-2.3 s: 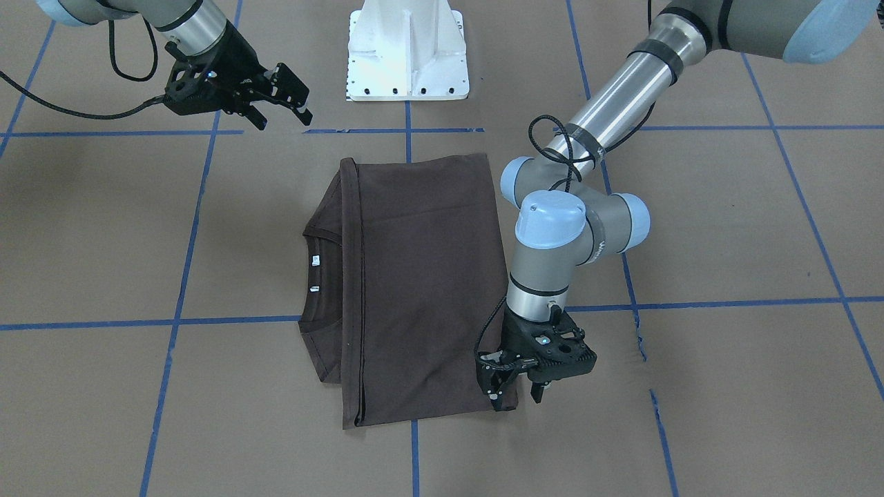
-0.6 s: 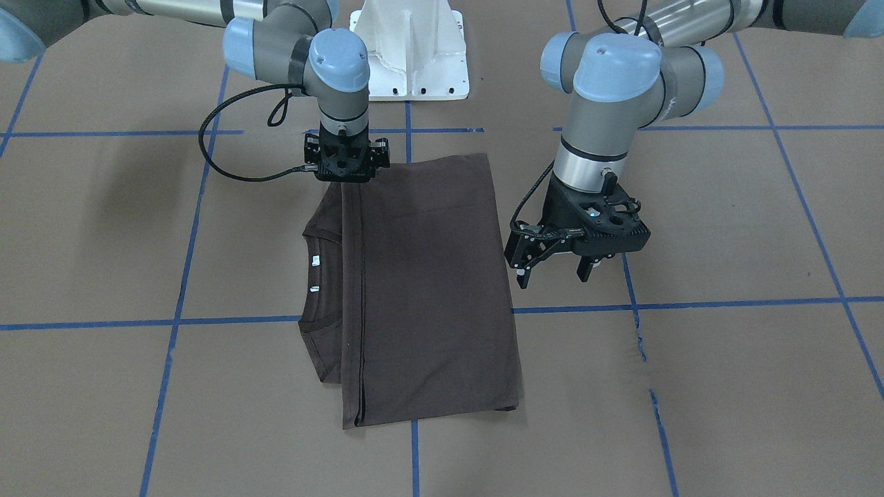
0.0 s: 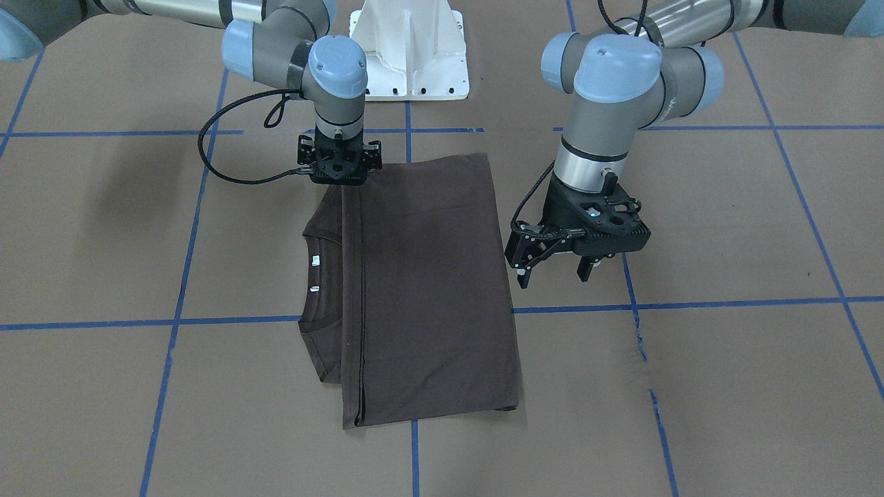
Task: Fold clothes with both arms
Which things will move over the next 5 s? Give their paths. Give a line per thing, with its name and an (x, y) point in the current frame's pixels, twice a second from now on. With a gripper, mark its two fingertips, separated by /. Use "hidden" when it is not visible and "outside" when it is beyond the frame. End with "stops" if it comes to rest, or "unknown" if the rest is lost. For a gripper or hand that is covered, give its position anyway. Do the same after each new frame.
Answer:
robot's left gripper: (579, 280)/(523, 286) (579, 280)/(523, 286) (576, 280)/(521, 285) (573, 279)/(518, 284) (568, 274)/(514, 279) (517, 209)/(475, 219) (476, 154)/(442, 169) (476, 151)/(445, 166) (476, 153)/(447, 167) (471, 158)/(452, 167) (463, 161)/(459, 163)
robot's right gripper: (363, 175)/(318, 173) (355, 176)/(311, 173) (339, 184)/(293, 180) (288, 182)/(240, 178) (306, 183)/(255, 183) (342, 180)/(290, 187) stops

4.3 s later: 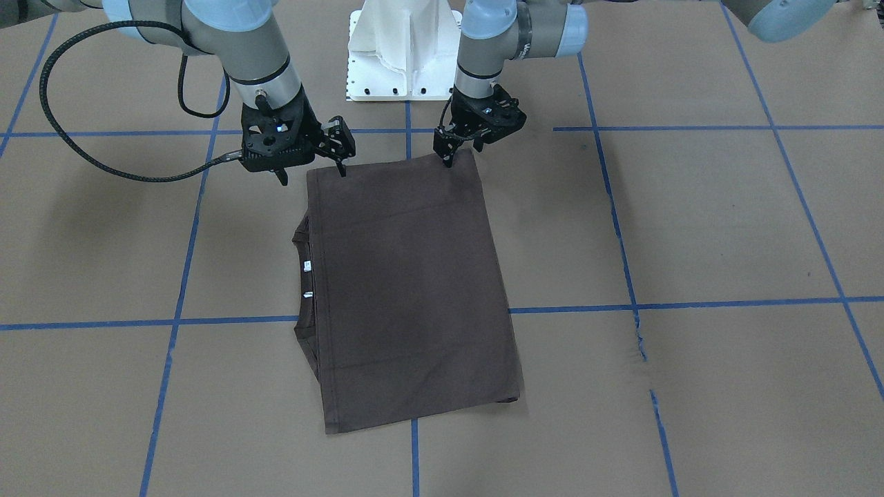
robot's left gripper: (476, 153)/(448, 167) (468, 159)/(455, 166) (461, 161)/(461, 161) stops
robot's right gripper: (341, 174)/(288, 182) (340, 174)/(287, 182) (338, 174)/(285, 181) (348, 168)/(299, 163) (360, 161)/(320, 145) (358, 167)/(320, 148) (354, 177)/(317, 157) (354, 175)/(318, 155) (352, 175)/(315, 156) (348, 179)/(312, 160) (347, 180)/(311, 162)

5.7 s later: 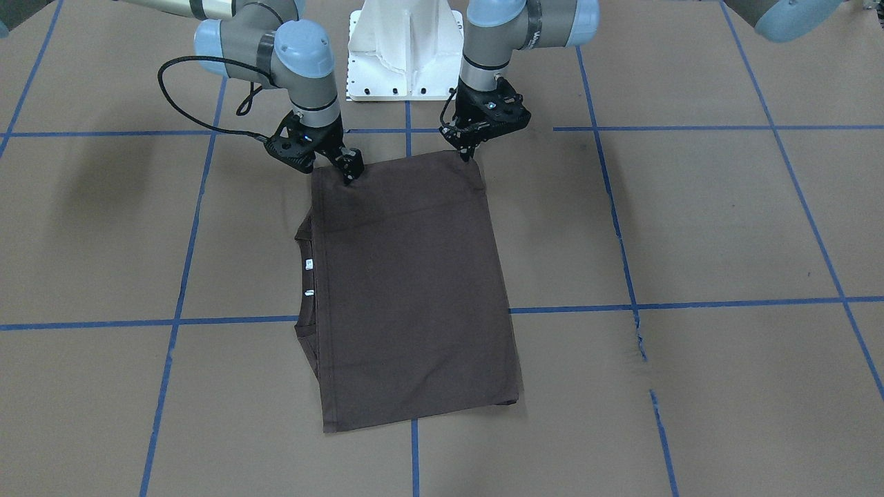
dark brown T-shirt: (407, 291) (407, 291) (407, 291) (407, 291) (410, 277) (413, 261) (416, 244) (418, 248) (420, 258) (421, 268) (421, 276)
robot's left gripper: (466, 161)/(465, 161) (466, 161)/(465, 161) (467, 161)/(465, 162) (467, 162)/(466, 162) (467, 162)/(466, 162) (471, 153)/(470, 153) (478, 122)/(477, 123) (475, 103)/(474, 103) (480, 124)/(479, 124) (494, 176)/(493, 176) (496, 215)/(495, 215)
robot's right gripper: (347, 182)/(312, 163) (345, 183)/(315, 166) (344, 181)/(320, 169) (341, 181)/(326, 172) (338, 179)/(337, 178) (346, 170)/(344, 169) (349, 137)/(348, 136) (356, 126)/(355, 126) (354, 161)/(353, 161) (354, 207)/(353, 206) (369, 236)/(368, 235)

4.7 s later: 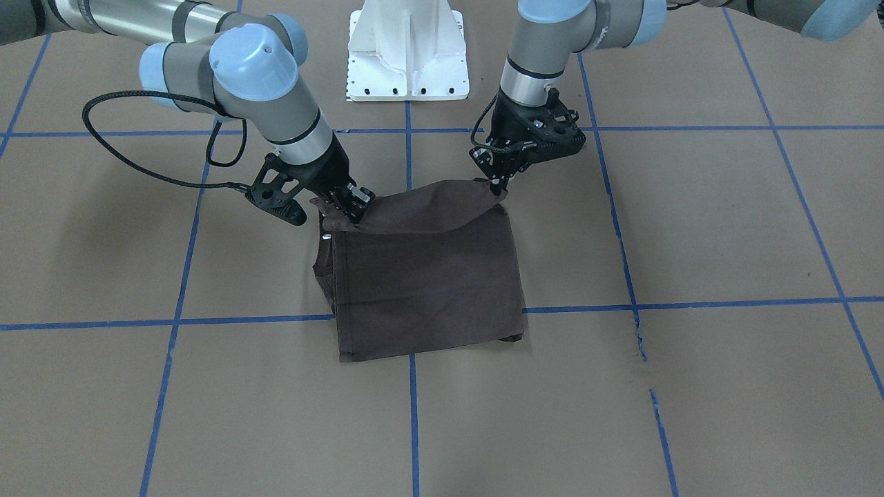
robot's left gripper: (497, 194)/(495, 194) (497, 223)/(496, 223) (518, 312)/(513, 314) (628, 387)/(581, 403) (666, 370)/(613, 380) (799, 313)/(737, 311) outside outside outside outside outside
robot's right gripper: (358, 220)/(356, 219) (369, 247)/(368, 246) (370, 312)/(366, 309) (323, 389)/(289, 368) (226, 408)/(170, 387) (18, 383)/outside outside outside outside outside outside

